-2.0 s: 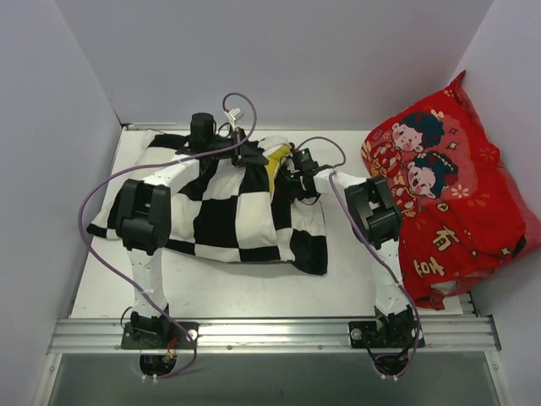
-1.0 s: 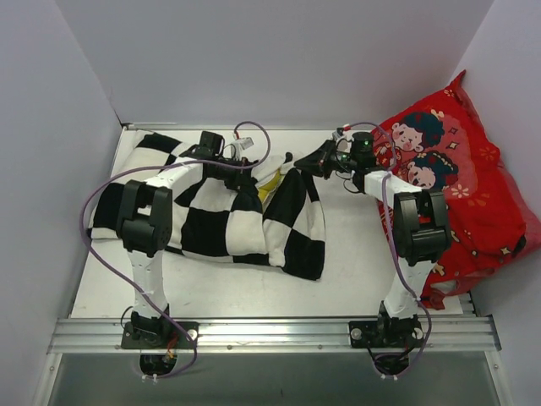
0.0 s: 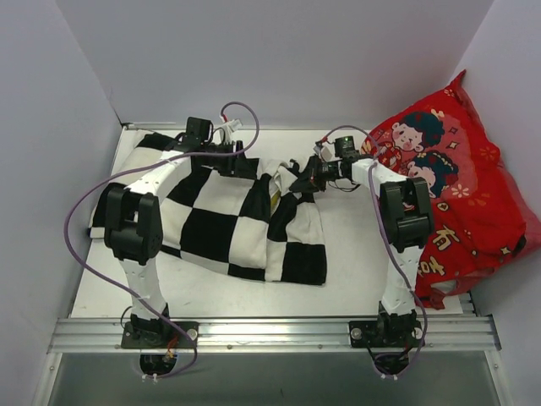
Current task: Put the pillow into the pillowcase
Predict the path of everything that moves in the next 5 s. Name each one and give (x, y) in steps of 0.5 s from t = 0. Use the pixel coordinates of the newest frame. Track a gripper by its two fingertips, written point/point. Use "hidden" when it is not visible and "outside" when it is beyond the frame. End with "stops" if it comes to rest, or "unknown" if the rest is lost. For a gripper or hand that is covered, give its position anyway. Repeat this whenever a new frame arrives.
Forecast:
black and white checkered pillowcase: (213, 212) (214, 210) (215, 208) (214, 205) (211, 201) (208, 200) (206, 198) stops
robot's left gripper: (251, 177)/(257, 177) (273, 189)/(273, 189) (233, 168)/(248, 168) (253, 211)/(274, 227) (253, 222)/(253, 222) (257, 221)/(257, 221) (263, 210)/(263, 210) (254, 195)/(259, 196) (272, 197)/(280, 201) (250, 191)/(250, 191) (253, 188)/(253, 188)
robot's right gripper: (289, 189)/(291, 191) (273, 176)/(273, 178) (286, 176)/(287, 177) (295, 184)/(302, 192) (283, 223)/(290, 229) (270, 221)/(271, 222) (261, 192)/(262, 194) (276, 199)/(276, 201) (286, 205)/(288, 206) (288, 209)/(290, 210) (260, 200)/(262, 201)

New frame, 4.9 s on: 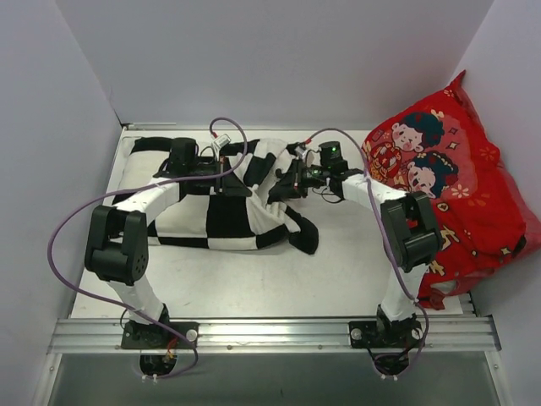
black and white checkered pillowcase: (206, 195) (208, 195) (213, 196) (217, 196) (219, 197) (222, 197) (228, 195) (233, 196) (234, 196) (234, 196) (232, 192)
robot's left gripper: (252, 192)/(252, 192) (271, 187)/(271, 187) (292, 203)/(294, 203) (168, 167)/(185, 168) (101, 243)/(125, 247) (109, 247)/(121, 251) (127, 240)/(127, 240) (132, 239)/(132, 239) (133, 242)/(133, 242) (133, 245)/(133, 245) (134, 235)/(134, 235)
robot's right gripper: (269, 194)/(270, 195) (263, 213)/(271, 223) (322, 203)/(337, 214) (320, 240)/(342, 237) (329, 241)/(331, 240) (340, 232)/(342, 233) (356, 208)/(358, 209) (335, 234)/(357, 239) (342, 227)/(368, 225) (342, 240)/(368, 234) (340, 215)/(343, 215)

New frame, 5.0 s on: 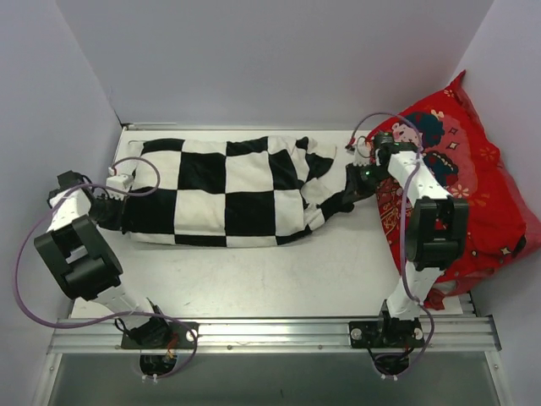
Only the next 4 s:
black and white checkered pillowcase: (232, 192) (241, 149) (237, 202) (257, 198) (258, 191) (256, 183) (254, 175) stops
robot's left gripper: (132, 227)/(132, 227) (96, 146)/(96, 146) (48, 104)/(48, 104) (138, 132)/(138, 132) (107, 136)/(134, 138) (160, 227)/(182, 228) (156, 196)/(178, 196) (174, 157)/(197, 165) (206, 192)/(227, 202)
robot's right gripper: (343, 203)/(346, 203) (384, 135)/(387, 135) (429, 106)/(433, 107) (375, 119)/(381, 120) (371, 137)/(402, 134) (316, 213)/(339, 203) (308, 193)/(331, 183) (320, 175)/(347, 167) (317, 206)/(342, 199)

